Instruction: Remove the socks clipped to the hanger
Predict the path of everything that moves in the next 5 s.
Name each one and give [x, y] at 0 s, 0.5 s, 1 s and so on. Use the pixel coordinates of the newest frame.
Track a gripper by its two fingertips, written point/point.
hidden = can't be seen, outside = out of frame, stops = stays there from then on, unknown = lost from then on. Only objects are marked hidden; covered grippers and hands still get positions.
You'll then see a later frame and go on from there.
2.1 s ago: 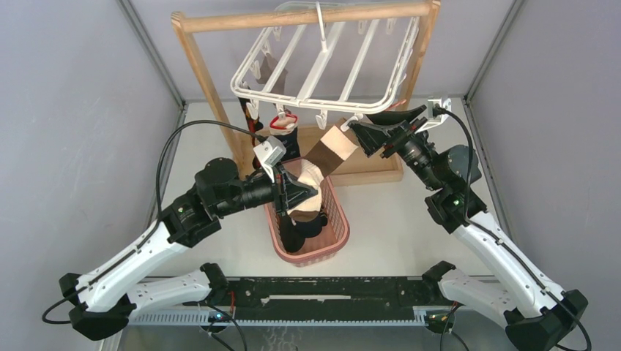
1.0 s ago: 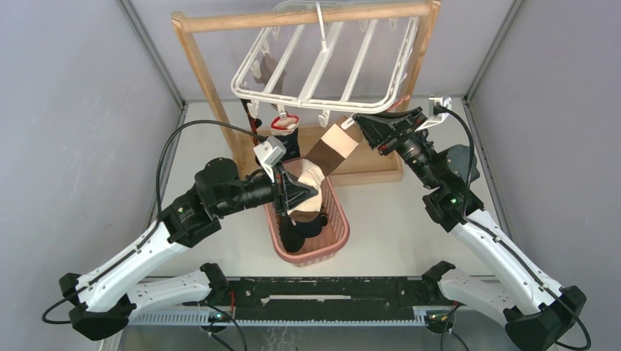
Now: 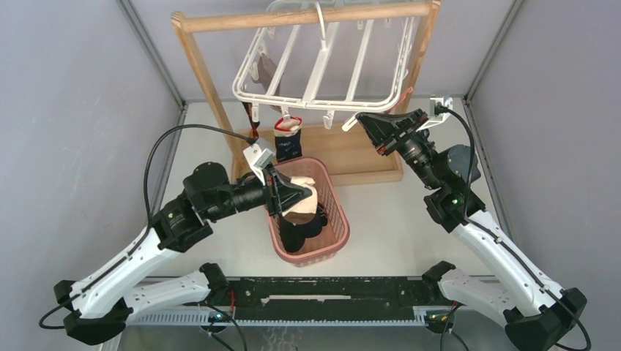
brown and cream striped sock: [303, 200] [299, 206] [305, 211] [318, 219] [316, 222] stops
robot's left gripper: [309, 189]/[311, 191] [306, 197]/[307, 199] [308, 198]/[314, 205] [307, 197]/[320, 208] [294, 190]/[317, 204] [271, 184]/[295, 196] [259, 187]/[285, 195] [255, 190]/[281, 198] stops
robot's right gripper: [360, 112]/[361, 112] [360, 117]/[372, 111] [365, 135]/[381, 128] [362, 160]/[377, 155] [356, 167]/[371, 163] [337, 165]/[351, 159] [311, 155]/[328, 143] [296, 149]/[311, 134] [288, 151]/[297, 139] [290, 149]/[290, 149] [290, 149]/[290, 149]

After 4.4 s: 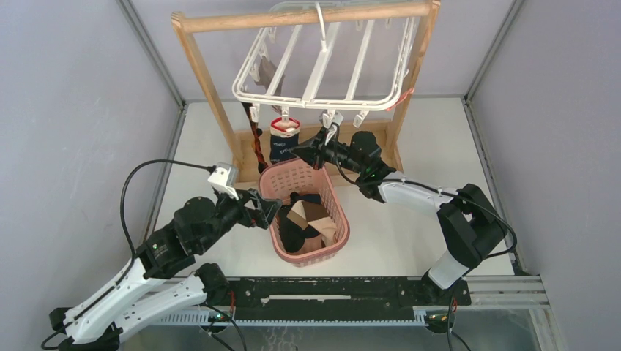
navy Santa sock: [284, 141] [290, 145] [297, 148] [309, 150] [316, 155] [318, 162] [320, 168] stops
robot's left gripper: [255, 193]/[281, 200] [256, 193]/[281, 201] [258, 193]/[283, 202] [268, 171]/[292, 183] [281, 147]/[304, 160] [283, 127]/[301, 140] [290, 122]/[306, 135] [292, 119]/[309, 130] [297, 119]/[312, 128] [298, 116]/[312, 127] [291, 120]/[308, 133]
robot's right gripper: [290, 149]/[290, 149] [289, 149]/[289, 149] [299, 154]/[299, 154] [318, 159]/[318, 159] [329, 160]/[329, 160] [330, 171]/[330, 171] [330, 178]/[330, 178] stops

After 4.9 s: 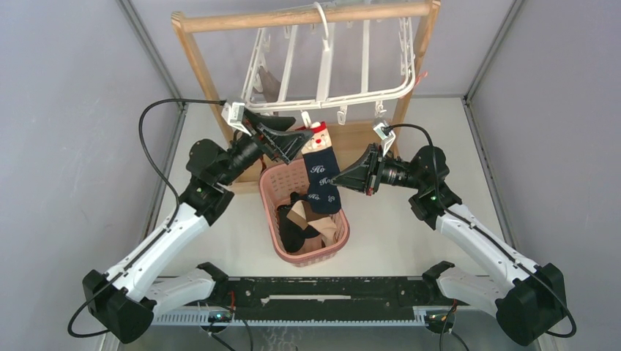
robot's left gripper: [294, 119]/[310, 130] [280, 135]/[298, 147] [275, 159]/[293, 169] [288, 151]/[303, 163] [295, 133]/[310, 145] [301, 120]/[315, 132] [298, 108]/[309, 120] [303, 107]/[312, 117] [311, 114]/[317, 121] [305, 128]/[315, 138] [292, 147]/[303, 159]

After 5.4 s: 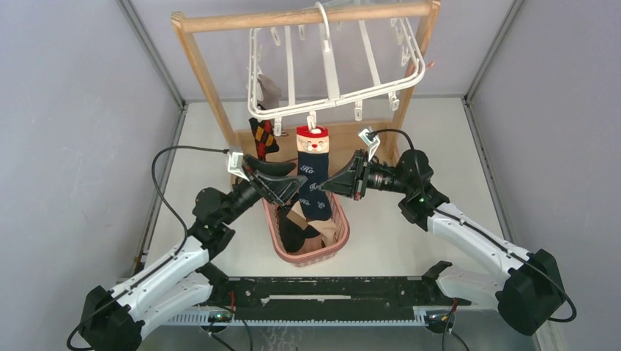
navy Santa sock: [313, 174] [311, 166] [308, 163] [308, 165] [307, 160] [302, 162] [297, 164] [291, 161] [285, 157] [279, 149] [276, 139]
robot's left gripper: [295, 164]/[305, 176] [298, 179]/[307, 190] [305, 188]/[306, 189] [305, 191]/[305, 191] [302, 182]/[302, 182] [298, 184]/[298, 184] [295, 187]/[295, 187] [289, 186]/[289, 186] [280, 171]/[280, 171] [267, 151]/[267, 151] [261, 140]/[261, 140]
robot's right gripper: [319, 185]/[319, 185] [313, 177]/[313, 177] [309, 175]/[309, 175] [310, 176]/[311, 175] [320, 177]/[325, 172] [318, 175]/[328, 163] [301, 144]/[310, 136] [293, 133]/[306, 124] [299, 123]/[311, 113] [298, 133]/[310, 122] [305, 131]/[315, 118]

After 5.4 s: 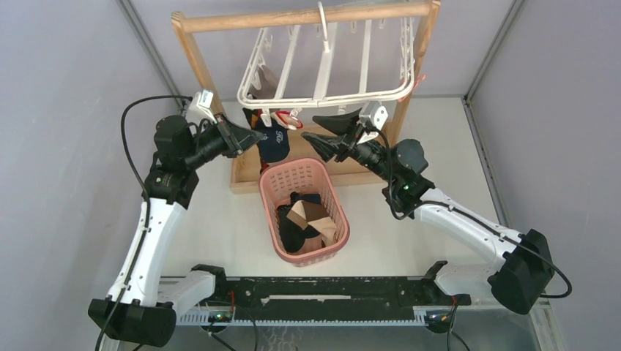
navy Santa sock: [276, 137] [277, 137] [277, 137] [277, 137] [278, 138] [275, 143] [271, 150] [272, 157] [277, 164] [283, 175] [289, 197]
robot's left gripper: [261, 134]/[261, 134] [263, 134]/[263, 134] [264, 135]/[264, 135] [265, 136]/[265, 136] [266, 138]/[266, 138] [266, 139]/[266, 139] [266, 139]/[266, 139] [267, 139]/[267, 139] [268, 142]/[268, 142] [283, 164]/[283, 164] [288, 188]/[292, 189]
robot's right gripper: [302, 132]/[312, 117] [290, 134]/[300, 120] [289, 124]/[302, 111] [285, 123]/[298, 108] [280, 120]/[294, 104] [279, 114]/[291, 101] [284, 108]/[286, 106] [285, 107]/[287, 104] [287, 122]/[302, 107] [315, 149]/[330, 135] [328, 174]/[343, 162]

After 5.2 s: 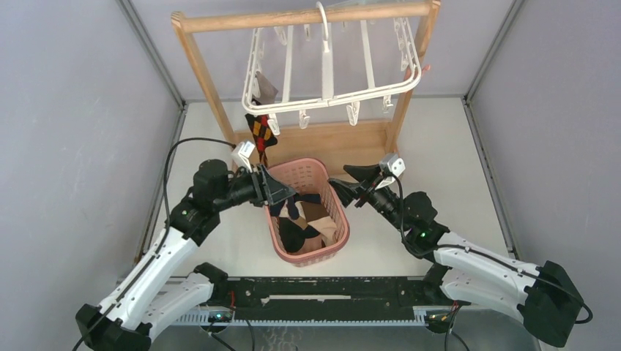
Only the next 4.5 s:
red and yellow argyle sock: [261, 139] [261, 139] [260, 139] [258, 140] [258, 139] [250, 139] [257, 142] [264, 145] [278, 149] [280, 151]
robot's left gripper: [286, 190]/[294, 191] [270, 189]/[291, 190] [244, 164]/[271, 165] [249, 142]/[261, 142] [256, 140]/[256, 140] [247, 143]/[247, 143] [248, 142]/[248, 142] [263, 150]/[263, 150] [281, 156]/[281, 156] [285, 160]/[285, 160]
robot's right gripper: [329, 179]/[343, 167] [331, 184]/[344, 172] [330, 186]/[343, 174] [330, 189]/[344, 177] [335, 190]/[348, 178] [335, 190]/[348, 178] [334, 189]/[347, 178] [313, 189]/[325, 174] [275, 186]/[294, 165] [286, 172]/[288, 170]

